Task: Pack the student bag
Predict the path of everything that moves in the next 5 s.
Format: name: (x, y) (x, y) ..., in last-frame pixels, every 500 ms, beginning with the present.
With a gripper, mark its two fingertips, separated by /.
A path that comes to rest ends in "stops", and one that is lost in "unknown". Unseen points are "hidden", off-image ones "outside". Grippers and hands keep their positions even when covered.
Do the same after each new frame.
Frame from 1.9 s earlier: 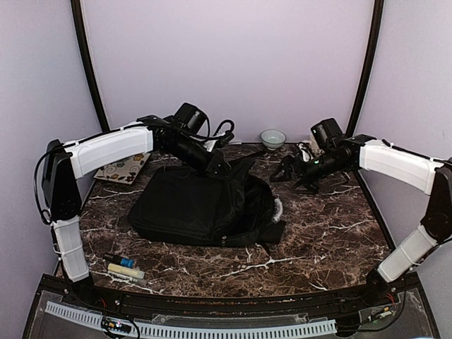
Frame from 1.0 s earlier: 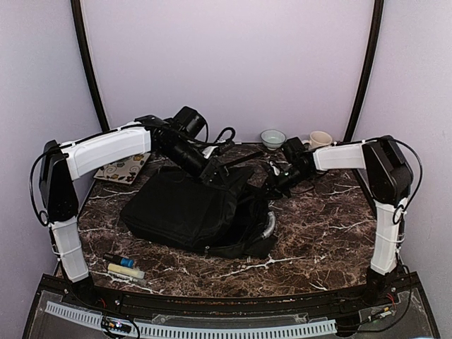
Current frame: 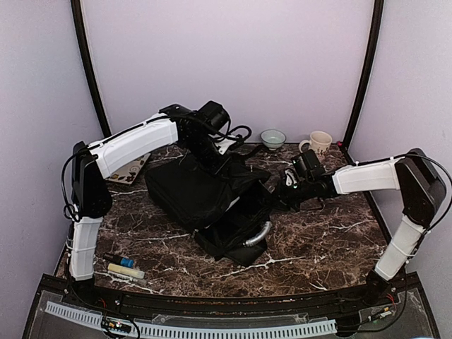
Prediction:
black backpack: (212, 203) (212, 201) (213, 201) (213, 201) (220, 186) (224, 182) (225, 182) (225, 182) (227, 180) (228, 178) (229, 177)
robot's left gripper: (222, 176)/(228, 179) (179, 167)/(202, 177) (149, 196)/(169, 208) (154, 203)/(171, 216) (157, 185)/(171, 203) (194, 184)/(197, 210) (216, 193)/(214, 216) (215, 205)/(215, 205) (232, 190)/(232, 190) (239, 194)/(239, 194) (245, 190)/(245, 190)
robot's right gripper: (264, 204)/(266, 205) (267, 200)/(284, 208) (275, 197)/(294, 207) (253, 223)/(264, 228) (279, 188)/(281, 190) (290, 181)/(306, 189) (303, 192)/(319, 202) (302, 194)/(317, 204) (278, 203)/(295, 205) (263, 214)/(279, 210) (263, 206)/(277, 200)

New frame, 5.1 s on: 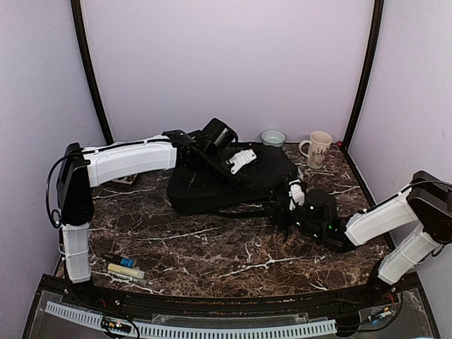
black backpack: (230, 177) (230, 177) (230, 177) (229, 180) (225, 186) (215, 188) (209, 187) (205, 186) (200, 190) (197, 192) (197, 196)
robot's left gripper: (245, 190)/(245, 190) (247, 189)/(247, 189) (247, 189)/(247, 189) (246, 192)/(246, 192) (226, 205)/(226, 205) (199, 203)/(199, 203) (177, 172)/(192, 195) (193, 193)/(203, 213) (200, 197)/(202, 201) (195, 210)/(195, 211) (194, 213)/(194, 217)
robot's right gripper: (263, 204)/(277, 198) (266, 199)/(277, 194) (269, 192)/(270, 191) (276, 201)/(276, 201) (283, 214)/(283, 214) (264, 219)/(264, 219) (231, 215)/(231, 215) (225, 215)/(225, 215) (217, 206)/(217, 206) (227, 216)/(227, 216) (246, 214)/(246, 214)

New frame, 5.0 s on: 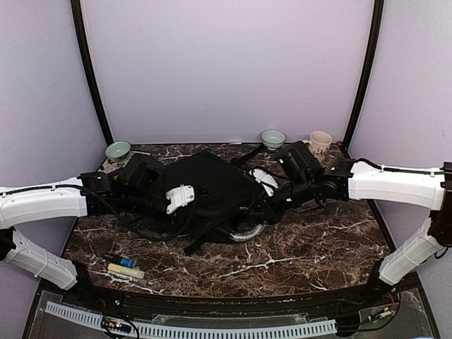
black backpack: (197, 196) (193, 193) (190, 194) (185, 197) (182, 200) (184, 204) (182, 203) (178, 204) (170, 208) (168, 210) (169, 217)
robot's left gripper: (192, 213)/(193, 218) (188, 190)/(198, 218) (196, 204)/(196, 204) (180, 206)/(181, 207) (175, 206)/(178, 213) (178, 178)/(186, 204) (200, 201)/(204, 213) (196, 204)/(196, 205) (182, 215)/(182, 216) (186, 218)/(189, 229) (204, 179)/(221, 190)
robot's right gripper: (247, 215)/(247, 215) (230, 209)/(230, 209) (221, 205)/(221, 205) (247, 212)/(247, 212) (245, 212)/(245, 212) (224, 219)/(224, 219) (217, 214)/(217, 214) (232, 218)/(232, 218) (233, 219)/(233, 219) (236, 215)/(248, 209) (249, 202)/(267, 202)

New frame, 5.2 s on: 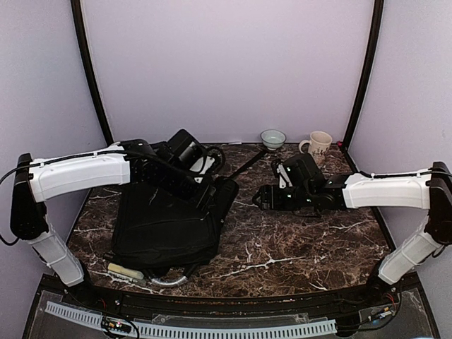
black backpack: (170, 220) (170, 220) (170, 220) (171, 220) (172, 222) (170, 222) (170, 222) (171, 222) (183, 219) (201, 216) (214, 206)
robot's left gripper: (201, 198)/(217, 205) (205, 210)/(217, 216) (203, 213)/(203, 213) (207, 205)/(208, 205) (207, 212)/(208, 212) (205, 217)/(205, 217) (206, 218)/(207, 219) (196, 212)/(196, 212) (173, 218)/(173, 218) (165, 216)/(166, 216) (186, 209)/(186, 209)
robot's right gripper: (254, 199)/(273, 200) (259, 200)/(279, 201) (259, 200)/(278, 202) (222, 197)/(237, 201) (205, 203)/(218, 208) (202, 211)/(213, 215) (203, 214)/(205, 215) (206, 211)/(206, 211) (219, 207)/(219, 207) (242, 197)/(242, 197) (246, 183)/(246, 183)

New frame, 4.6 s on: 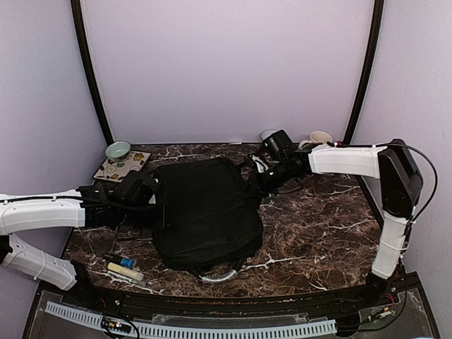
black backpack: (206, 215) (217, 203) stops
black marker with blue cap: (119, 260) (119, 260) (119, 260) (119, 260) (119, 260) (119, 259) (120, 258) (124, 246) (154, 205) (178, 176) (188, 170)
robot's left gripper: (169, 218)/(169, 218) (189, 202)/(189, 202) (156, 204)/(176, 203) (123, 232)/(145, 228) (108, 261)/(125, 248) (105, 257)/(116, 244) (108, 255)/(115, 247) (115, 243)/(119, 238) (140, 190)/(143, 185) (171, 172)/(174, 166) (179, 167)/(182, 160)
robot's right gripper: (243, 196)/(243, 196) (250, 180)/(250, 180) (250, 183)/(255, 184) (254, 172)/(266, 173) (259, 178)/(271, 179) (263, 183)/(275, 184) (263, 185)/(275, 185) (263, 184)/(275, 185) (222, 177)/(240, 180) (197, 184)/(215, 187) (193, 178)/(199, 180)

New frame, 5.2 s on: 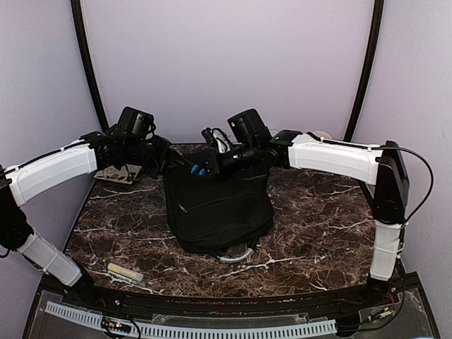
black marker with blue cap: (192, 167) (218, 167) (236, 187) (232, 192) (229, 201) (229, 207) (226, 196) (225, 193) (226, 192) (225, 191) hidden
robot's left gripper: (179, 165)/(181, 158) (161, 174)/(175, 162) (151, 226)/(163, 223) (170, 233)/(181, 228) (186, 230)/(187, 229) (185, 230)/(185, 230) (189, 228)/(189, 227) (193, 224)/(193, 223) stops
robot's right gripper: (194, 177)/(197, 177) (221, 176)/(224, 177) (242, 191)/(245, 194) (235, 196)/(238, 199) (231, 200)/(234, 203) (237, 211)/(239, 214) (232, 198)/(234, 201) (223, 185)/(233, 196) (238, 201)/(246, 205) (232, 195)/(233, 196) (227, 195)/(231, 196)

